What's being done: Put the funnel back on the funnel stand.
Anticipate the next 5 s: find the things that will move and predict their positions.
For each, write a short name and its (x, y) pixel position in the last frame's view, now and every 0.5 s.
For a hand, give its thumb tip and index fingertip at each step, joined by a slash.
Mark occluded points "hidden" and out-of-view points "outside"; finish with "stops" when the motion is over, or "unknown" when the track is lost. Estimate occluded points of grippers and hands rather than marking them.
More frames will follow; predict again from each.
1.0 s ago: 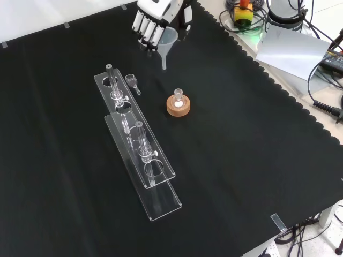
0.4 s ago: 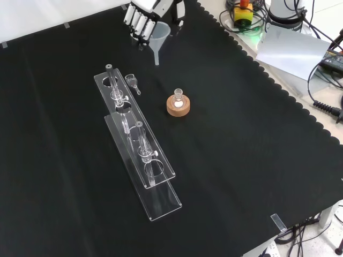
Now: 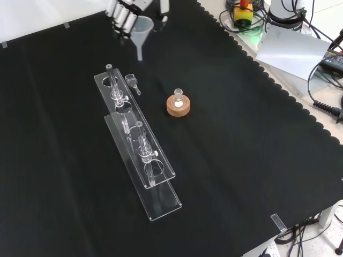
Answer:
translucent plastic funnel: (140, 34) (111, 32) (100, 40) (102, 45) (103, 49) (104, 54) (104, 57) (104, 62) (105, 67) (105, 72) (106, 75)
white five-fingered robot hand: (158, 30)/(122, 43) (130, 29)/(91, 40) (118, 36)/(80, 48) (120, 41)/(82, 53) (121, 46)/(84, 59) (121, 50)/(84, 64) (121, 54)/(85, 68) (121, 58)/(85, 73) (122, 63)/(86, 79) (123, 67)/(85, 84) (126, 68)/(83, 85)

